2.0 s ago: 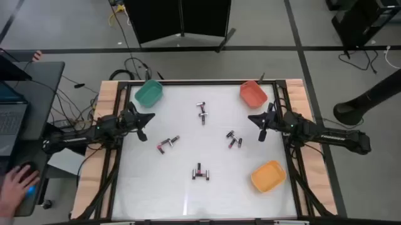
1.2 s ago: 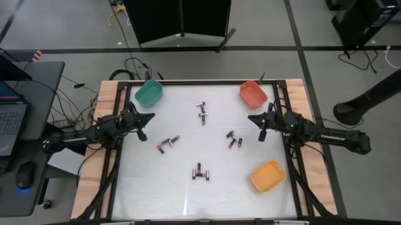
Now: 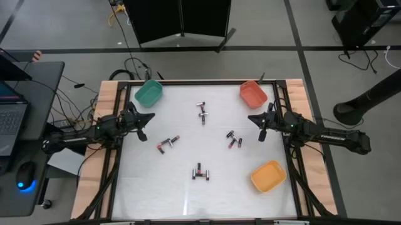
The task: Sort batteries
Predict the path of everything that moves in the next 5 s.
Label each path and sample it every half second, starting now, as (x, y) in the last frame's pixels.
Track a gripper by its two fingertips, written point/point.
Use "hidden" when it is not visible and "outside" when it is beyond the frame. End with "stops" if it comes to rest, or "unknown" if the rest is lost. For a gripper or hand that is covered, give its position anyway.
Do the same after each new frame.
robot's right gripper: (248, 117)/(248, 116) (248, 116)/(248, 115) (249, 110)/(249, 110) (240, 112)/(240, 112) (236, 128)/(236, 127) (231, 134)/(232, 132) (229, 138)/(228, 132) stops

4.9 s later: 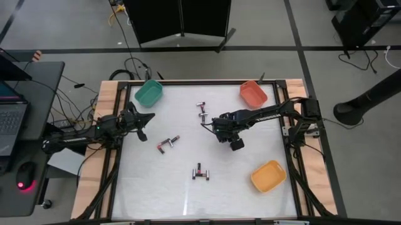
black and silver battery: hidden hidden hidden hidden (251, 146) (259, 148) (267, 150) (274, 152) (281, 153) stops
robot's right gripper: (228, 138)/(226, 133) (229, 138)/(227, 133) (230, 139)/(228, 134) (229, 138)/(228, 136) (220, 132)/(219, 130) (240, 94)/(241, 93) (248, 93)/(249, 91) (248, 93)/(249, 92) (249, 96)/(250, 95) (249, 97)/(251, 95) (247, 94)/(250, 91)

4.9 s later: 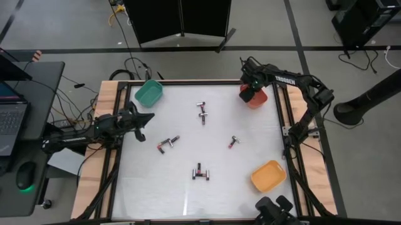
robot's left gripper: (155, 115)/(155, 116) (161, 122)/(161, 122) (166, 136)/(166, 136) (163, 151)/(163, 152) (164, 150)/(161, 156) (164, 149)/(161, 155) (164, 154)/(164, 156) (169, 131)/(169, 132) (153, 93)/(154, 94) stops
robot's right gripper: (248, 95)/(252, 91) (246, 97)/(246, 96) (237, 116)/(238, 115) (234, 122)/(234, 121) (234, 122)/(234, 122) (234, 122)/(234, 122) (234, 123)/(234, 123) (233, 127)/(233, 126) stops

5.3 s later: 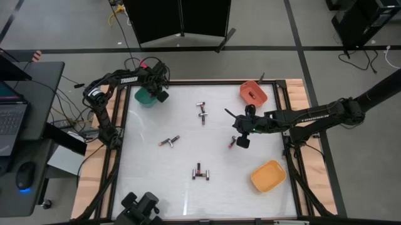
black and pink battery: (232, 144) (232, 144) (232, 144) (232, 144) (232, 144) (232, 144) (232, 144) (229, 146) (224, 142) (219, 139) (215, 135)
silver battery: (236, 139) (236, 139) (236, 139) (236, 139) (236, 139) (236, 139) (236, 140) (234, 144) (229, 143) (225, 141) hidden
robot's left gripper: (154, 92)/(156, 93) (153, 90)/(156, 92) (160, 80)/(161, 80) (178, 94)/(178, 95) (177, 100)/(178, 101) (177, 100)/(177, 100) (177, 100)/(177, 100) (177, 100)/(177, 100) (177, 100)/(177, 100) (178, 103)/(178, 103) (177, 105)/(177, 105)
robot's right gripper: (233, 127)/(233, 126) (233, 127)/(233, 126) (233, 125)/(233, 124) (248, 131)/(248, 130) (269, 140)/(269, 140) (280, 147)/(280, 147) (281, 152)/(281, 152) (282, 161)/(283, 161) (273, 148)/(273, 148) (225, 143)/(227, 140) (221, 146)/(222, 136)

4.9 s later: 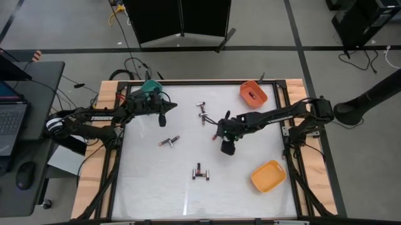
black and pink battery: (216, 136) (212, 133) (208, 131) (205, 129) stops
robot's left gripper: (177, 105)/(177, 105) (177, 106)/(177, 106) (177, 107)/(177, 107) (177, 107)/(177, 107) (179, 110)/(179, 110) (179, 111)/(179, 111) (179, 112)/(179, 112) (179, 112)/(179, 113) (178, 115)/(178, 115) (180, 121)/(180, 121) (180, 129)/(180, 129)
robot's right gripper: (222, 146)/(225, 137) (224, 144)/(220, 137) (224, 145)/(221, 140) (226, 144)/(225, 142) (243, 160)/(243, 158) (264, 174)/(264, 171) (267, 174)/(267, 172) (271, 173)/(270, 170) (266, 173)/(265, 168) (260, 163)/(260, 162) (220, 161)/(220, 161)

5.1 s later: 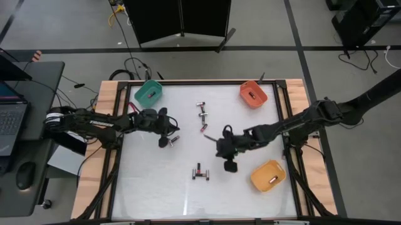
robot's left gripper: (180, 128)/(180, 129) (178, 117)/(178, 117) (180, 124)/(180, 124) (183, 136)/(183, 137) (181, 139)/(181, 139) (179, 132)/(179, 132) (178, 132)/(178, 132) (178, 132)/(178, 133) (178, 132)/(178, 133) (177, 134)/(177, 134) (174, 135)/(175, 139)
robot's right gripper: (216, 156)/(216, 155) (212, 133)/(212, 132) (215, 132)/(215, 131) (209, 145)/(210, 143) (209, 152)/(210, 151) (206, 120)/(208, 118) (199, 117)/(203, 115) (199, 119)/(204, 117) (202, 119)/(207, 117) (189, 132)/(191, 127) (202, 131)/(204, 125)

